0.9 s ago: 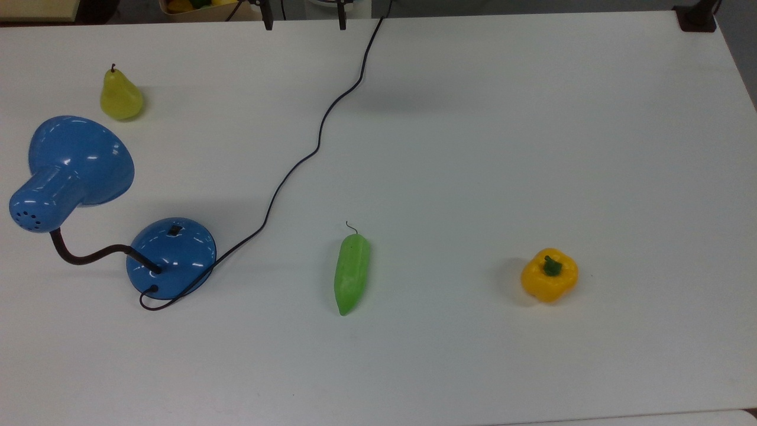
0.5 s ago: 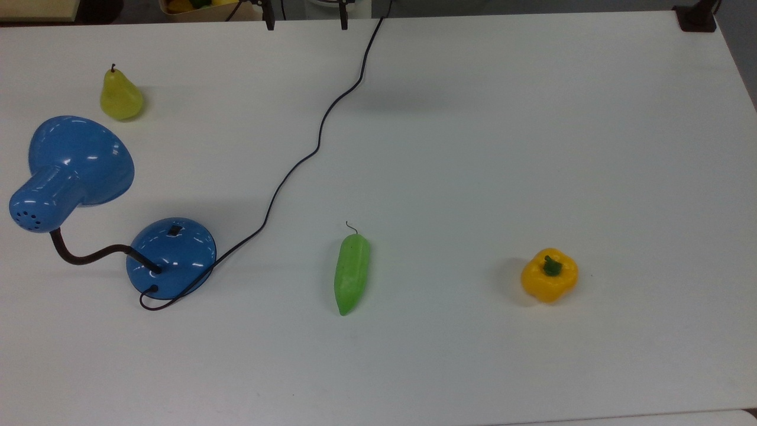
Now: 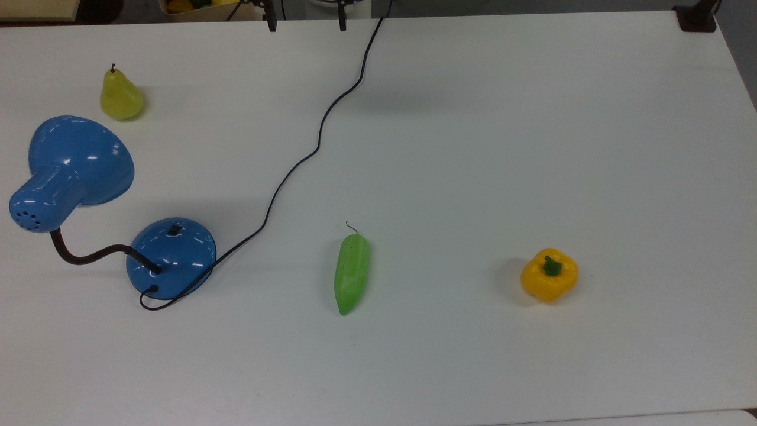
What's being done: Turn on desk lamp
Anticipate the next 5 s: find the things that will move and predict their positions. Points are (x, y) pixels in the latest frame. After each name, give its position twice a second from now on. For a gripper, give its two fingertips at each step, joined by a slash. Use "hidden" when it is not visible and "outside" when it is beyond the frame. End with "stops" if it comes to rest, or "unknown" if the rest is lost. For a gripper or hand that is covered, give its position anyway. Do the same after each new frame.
gripper: (275, 27)/(340, 27) (297, 35)/(320, 34) (303, 36)/(315, 35) (310, 37)/(311, 37) (298, 50)/(299, 50) (262, 93)/(263, 93) (242, 129)/(243, 129) (212, 160)/(213, 160) (181, 191)/(181, 192) (167, 212)/(168, 212) (164, 228)/(165, 228)

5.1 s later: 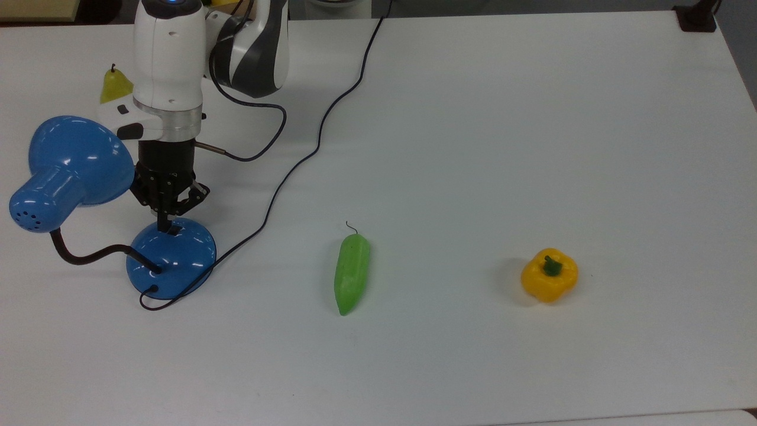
gripper: (164, 229)/(165, 229) (166, 230)/(166, 230) (164, 232)/(165, 232) (165, 232)/(165, 232) (165, 233)/(166, 233) (169, 230)/(169, 231) (208, 175)/(223, 178) (223, 82)/(279, 88) (270, 22)/(331, 29) (287, 29)/(351, 30) (275, 40)/(340, 35)

